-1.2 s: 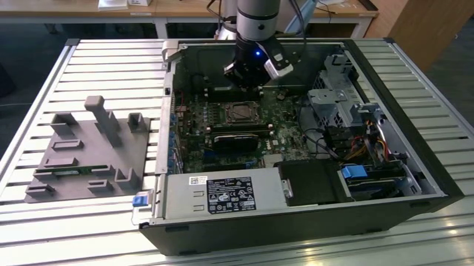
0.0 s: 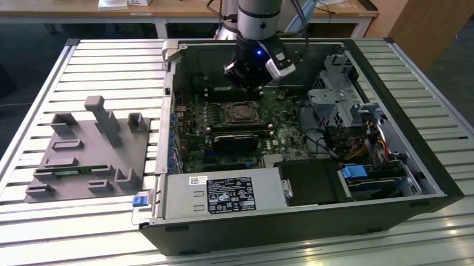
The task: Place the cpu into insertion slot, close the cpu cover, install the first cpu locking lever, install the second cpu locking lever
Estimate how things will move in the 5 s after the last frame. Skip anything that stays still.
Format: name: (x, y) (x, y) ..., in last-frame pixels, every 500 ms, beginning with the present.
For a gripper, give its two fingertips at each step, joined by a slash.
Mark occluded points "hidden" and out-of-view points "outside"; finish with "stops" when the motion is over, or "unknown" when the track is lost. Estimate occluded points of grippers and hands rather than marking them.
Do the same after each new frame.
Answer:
gripper: (249, 101)/(248, 101) (249, 99)/(249, 99) (250, 103)/(249, 103) (250, 107)/(250, 107) (251, 109)/(251, 109) (251, 112)/(251, 112) stops

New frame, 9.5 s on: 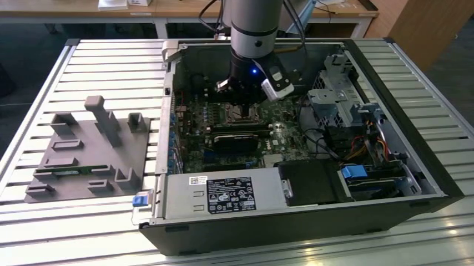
gripper: (244, 118)/(244, 118) (243, 120)/(243, 120) (236, 121)/(236, 121) (234, 123)/(234, 123) (234, 126)/(234, 126) (232, 126)/(232, 126) (231, 127)/(231, 127) (231, 129)/(230, 129) stops

